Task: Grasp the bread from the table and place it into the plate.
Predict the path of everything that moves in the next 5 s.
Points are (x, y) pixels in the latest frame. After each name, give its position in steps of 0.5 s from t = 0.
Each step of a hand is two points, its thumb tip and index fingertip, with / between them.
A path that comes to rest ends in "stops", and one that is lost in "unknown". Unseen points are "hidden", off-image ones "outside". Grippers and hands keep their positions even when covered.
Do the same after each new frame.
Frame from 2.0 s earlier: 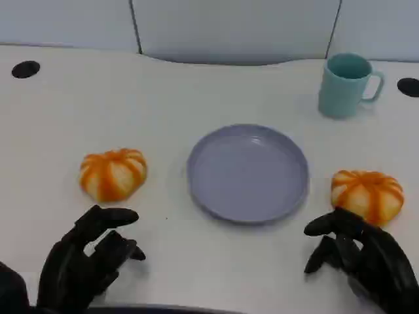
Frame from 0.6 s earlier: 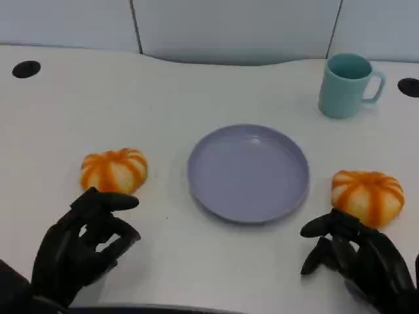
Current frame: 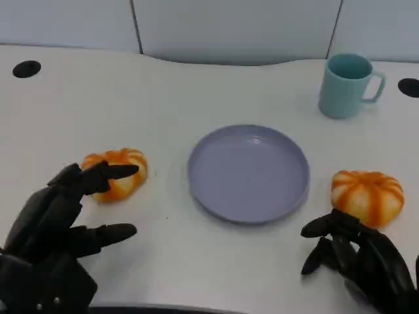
orange striped ring bread: (113, 175) (113, 175) (113, 175) (113, 175) (113, 175) (113, 175) (113, 175) (113, 175) (113, 178) (115, 181) (125, 172)
left black robot hand: (136, 230)/(138, 169) (122, 211)/(128, 137) (109, 201)/(122, 131) (111, 200)/(128, 134) (113, 199)/(134, 137) (117, 200)/(134, 145) (122, 204)/(128, 159) (122, 204)/(125, 161) (121, 204)/(124, 164) (122, 202)/(126, 164) (130, 194)/(134, 155)
right black robot hand: (303, 273)/(302, 234) (301, 274)/(299, 235) (301, 277)/(299, 237) (301, 280)/(299, 240) (301, 283)/(300, 243) (300, 287)/(300, 247) (300, 291)/(301, 252) (305, 294)/(308, 256) (309, 297)/(312, 258) (309, 298)/(312, 259) (307, 298)/(308, 259)

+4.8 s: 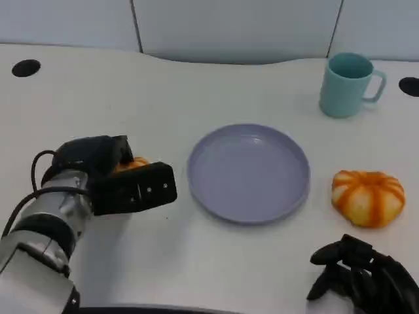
orange striped ring bread: (119, 180) (135, 159) (168, 155) (200, 152) (233, 148) (230, 164) (238, 175) (249, 183) stops
left black robot hand: (124, 201)/(130, 163) (138, 183)/(139, 144) (166, 179)/(173, 141) (194, 175)/(207, 139) (223, 171)/(241, 136) (221, 186)/(238, 152) (222, 190)/(247, 147) (223, 186)/(261, 130) (222, 177)/(256, 111) (226, 177)/(235, 110) (200, 164)/(205, 92)
right black robot hand: (308, 298)/(311, 260) (304, 296)/(304, 256) (301, 294)/(301, 254) (298, 292)/(297, 251) (295, 289)/(294, 249) (291, 287)/(292, 248) (289, 285)/(290, 247) (288, 284)/(290, 247) (287, 284)/(289, 247) (289, 283)/(290, 244) (292, 279)/(293, 240)

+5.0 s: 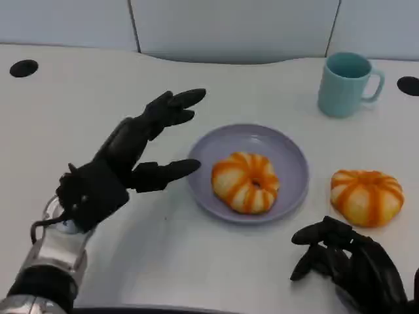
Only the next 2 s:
left black robot hand: (200, 164)/(205, 92) (162, 198)/(174, 141) (149, 238)/(141, 208) (146, 245)/(134, 214) (143, 251)/(128, 221)
right black robot hand: (292, 279)/(293, 240) (291, 276)/(291, 236) (291, 276)/(291, 235) (293, 271)/(294, 232) (295, 267)/(297, 228)

